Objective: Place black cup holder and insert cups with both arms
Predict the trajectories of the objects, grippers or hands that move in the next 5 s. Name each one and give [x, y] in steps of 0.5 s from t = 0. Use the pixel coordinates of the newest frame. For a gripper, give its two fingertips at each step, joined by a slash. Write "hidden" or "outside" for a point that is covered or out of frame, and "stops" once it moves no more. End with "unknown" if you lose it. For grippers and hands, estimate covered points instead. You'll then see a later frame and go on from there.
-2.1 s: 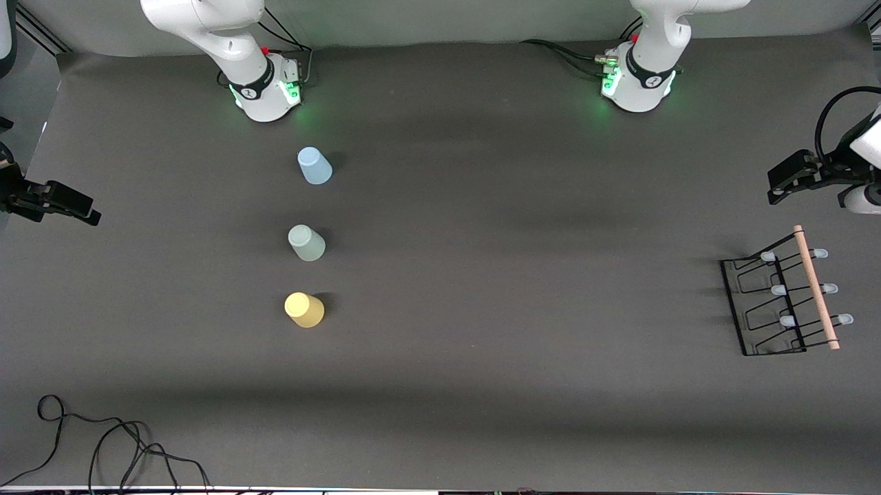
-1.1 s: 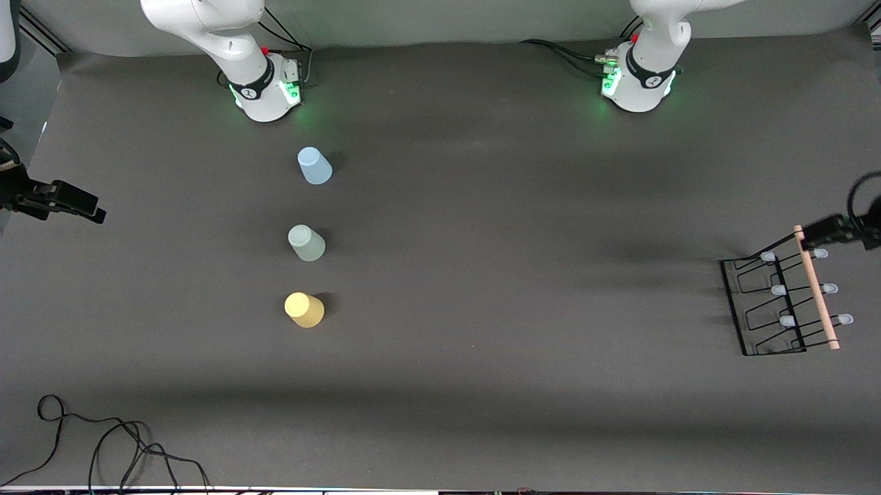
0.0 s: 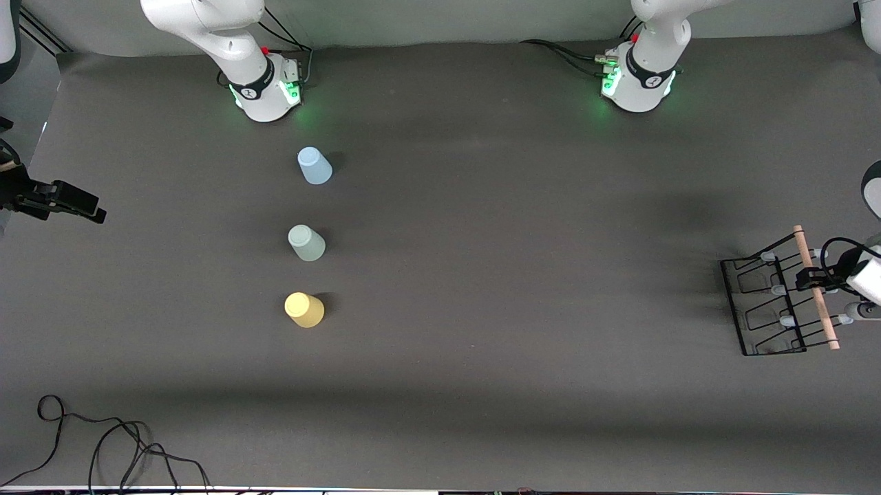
black wire cup holder with wooden handle: [782, 294] [784, 297] [754, 288] [645, 270] [536, 252] [445, 238] [418, 239] stops
robot's left gripper: [799, 286]/[828, 285] [808, 289]/[816, 288] [764, 275]/[772, 276] [617, 246]/[625, 245] [502, 228]/[509, 227] [436, 216]/[443, 216] [403, 215]/[416, 216] [419, 233]/[464, 231] [577, 241]/[628, 231] [690, 208]/[745, 200] [723, 182]/[777, 177]
robot's right gripper: [50, 215]/[102, 218] [50, 215]/[102, 218] [50, 215]/[102, 218] [50, 214]/[101, 218] [51, 213]/[102, 216] [51, 212]/[102, 216] [51, 212]/[102, 216] [56, 210]/[107, 213] [102, 205]/[151, 210] [181, 220]/[224, 226] [235, 227]/[273, 232]

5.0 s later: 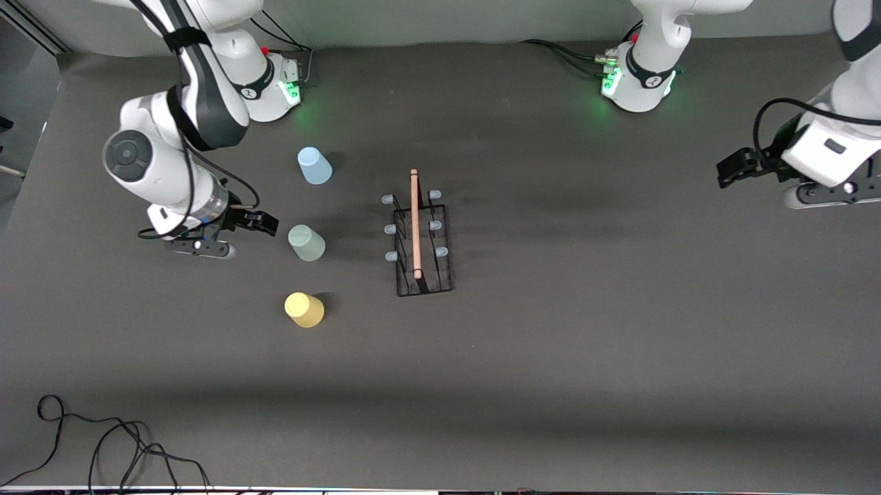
pale green cup: [307, 243] [307, 243] [307, 243] [305, 243] [310, 232] [340, 208] [375, 200] [391, 205] stops
robot's left gripper: [723, 182]/[777, 177] [743, 185]/[798, 179] [741, 192]/[796, 186] [740, 192]/[795, 187] [739, 195]/[794, 189] [741, 196]/[796, 190] [740, 196]/[795, 191] [737, 199]/[792, 194] [736, 200]/[791, 195] [744, 191]/[800, 188] [762, 186]/[819, 184]
robot's right gripper: [235, 227]/[273, 232] [263, 233]/[297, 239] [281, 238]/[315, 243] [290, 238]/[315, 241] [283, 224]/[307, 229] [330, 196]/[354, 204] [366, 184]/[390, 193] [379, 192]/[403, 201] [372, 191]/[407, 204] [315, 226]/[353, 237] [257, 288]/[294, 294]

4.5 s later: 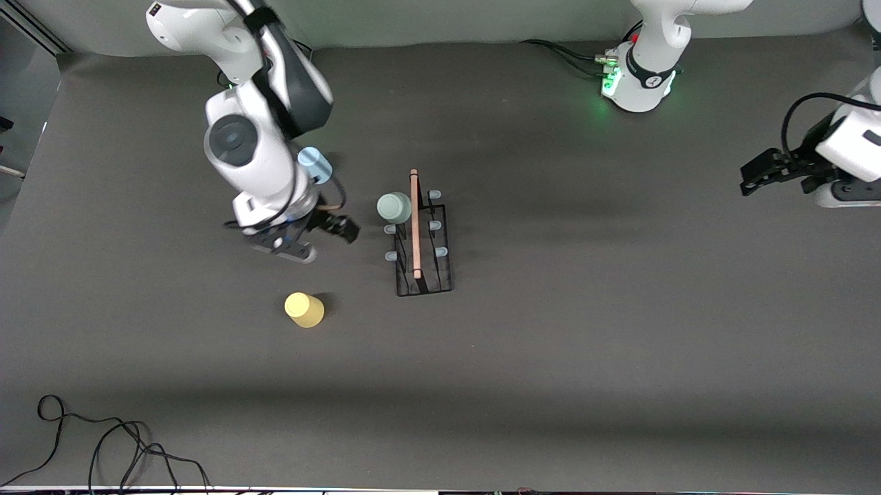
yellow cup: [304, 309] [304, 309] [304, 309] [304, 309] [304, 309] [323, 291] [346, 270] [369, 248] [379, 248] [385, 256] [393, 261]
robot's left gripper: [745, 190]/[801, 188] [762, 186]/[819, 184] [762, 185]/[819, 183] [764, 184]/[822, 181] [761, 184]/[819, 182] [759, 188]/[816, 185] [756, 189]/[814, 187] stops
robot's right gripper: [313, 228]/[351, 238] [257, 290]/[294, 296] [273, 311]/[308, 318] [280, 314]/[314, 320] [284, 313]/[318, 318] [291, 314]/[315, 317] [287, 286]/[313, 291] [351, 249]/[377, 257] [359, 246]/[385, 255] [366, 255]/[392, 263] [361, 254]/[396, 265]

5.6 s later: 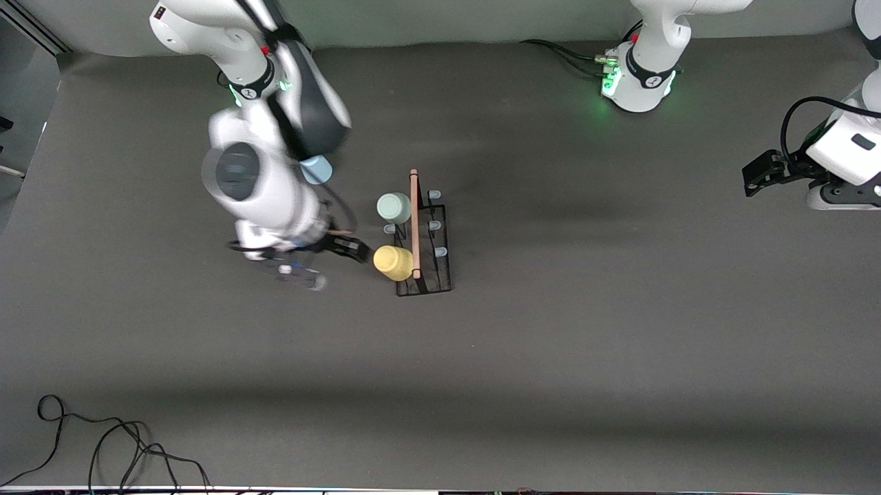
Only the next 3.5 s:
robot's right gripper: [322, 246]/[361, 259] [182, 209]/[228, 217] [102, 189]/[149, 197] [102, 190]/[150, 198] [103, 191]/[152, 199] [111, 195]/[158, 202] [98, 207]/[147, 213] [100, 208]/[149, 212]

